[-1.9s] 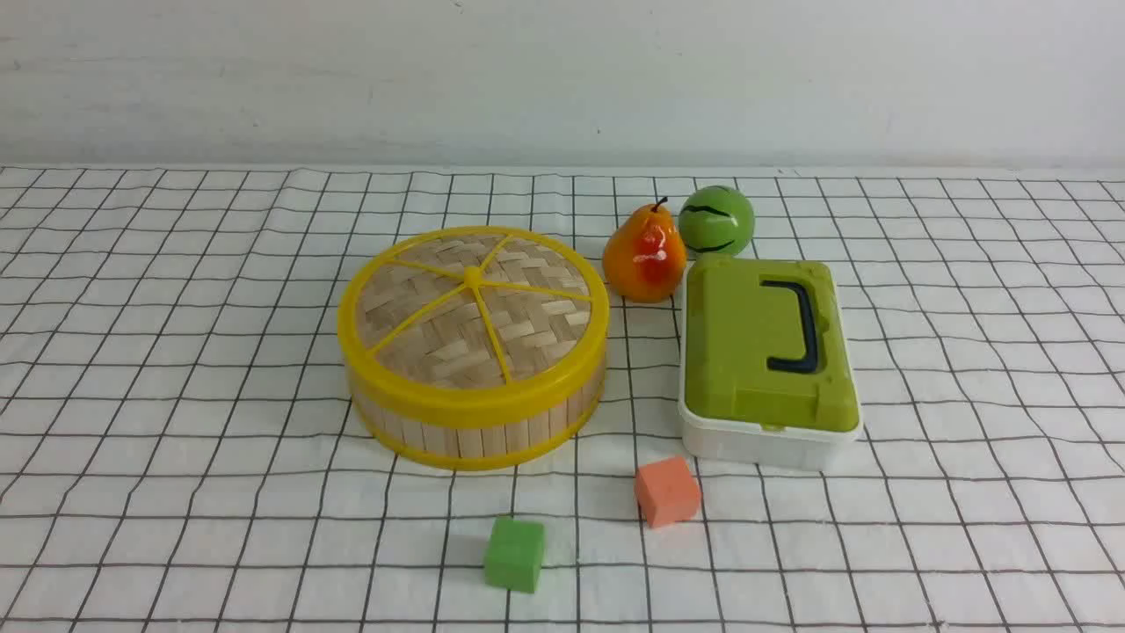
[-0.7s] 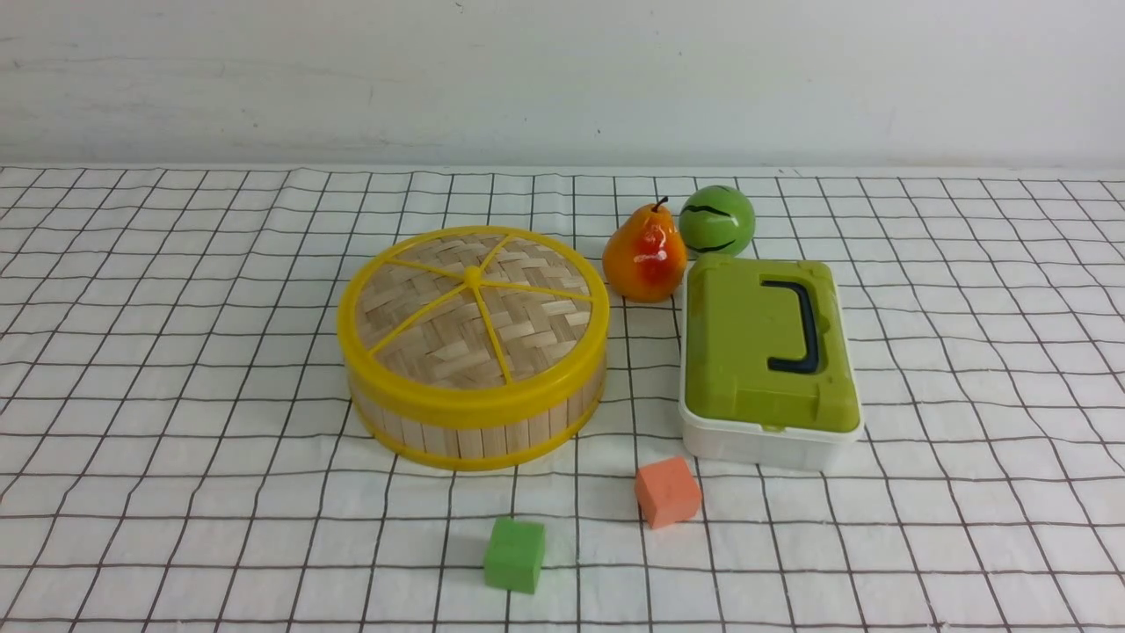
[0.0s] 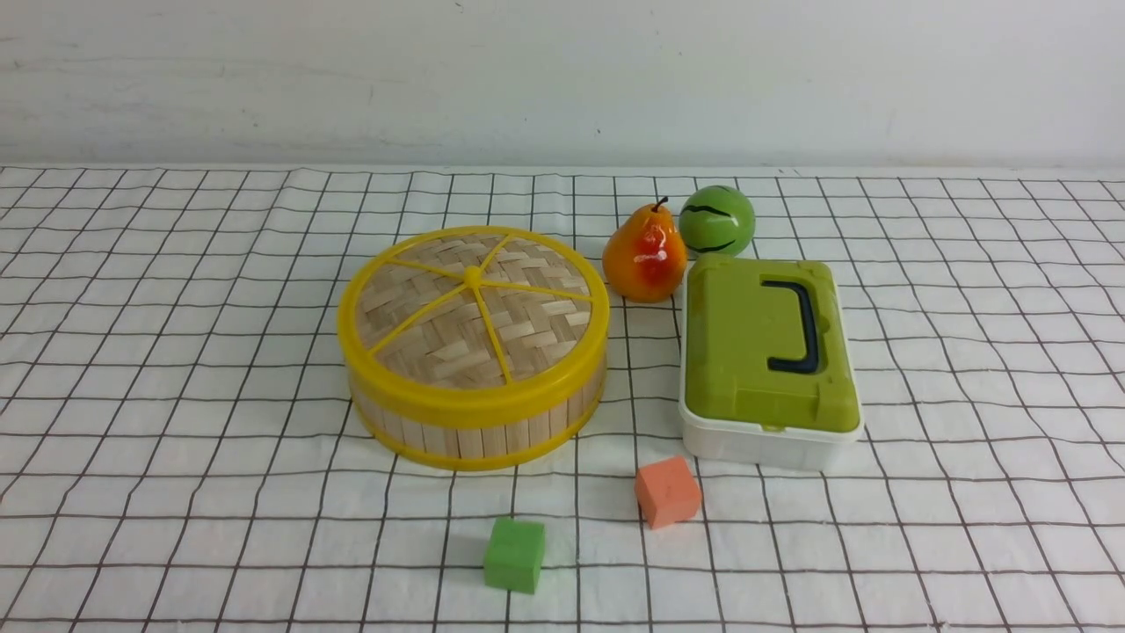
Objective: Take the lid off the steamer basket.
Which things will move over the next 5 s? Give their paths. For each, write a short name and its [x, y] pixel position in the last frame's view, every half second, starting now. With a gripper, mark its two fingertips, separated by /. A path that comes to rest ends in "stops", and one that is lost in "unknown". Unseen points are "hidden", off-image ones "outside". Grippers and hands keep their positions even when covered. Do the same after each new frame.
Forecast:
yellow-rimmed woven bamboo steamer lid: [473, 318] [473, 318] [473, 318] [473, 318] [473, 318] [411, 273] [309, 197] [206, 122] [172, 171] [183, 305] [190, 394]
robot's left gripper: outside outside outside [343, 350]/[343, 350] [375, 214]/[376, 214] [439, 252]/[485, 262] [468, 277]/[486, 280] [354, 61]/[373, 64] [104, 261]/[123, 258] [114, 251]/[158, 240] outside

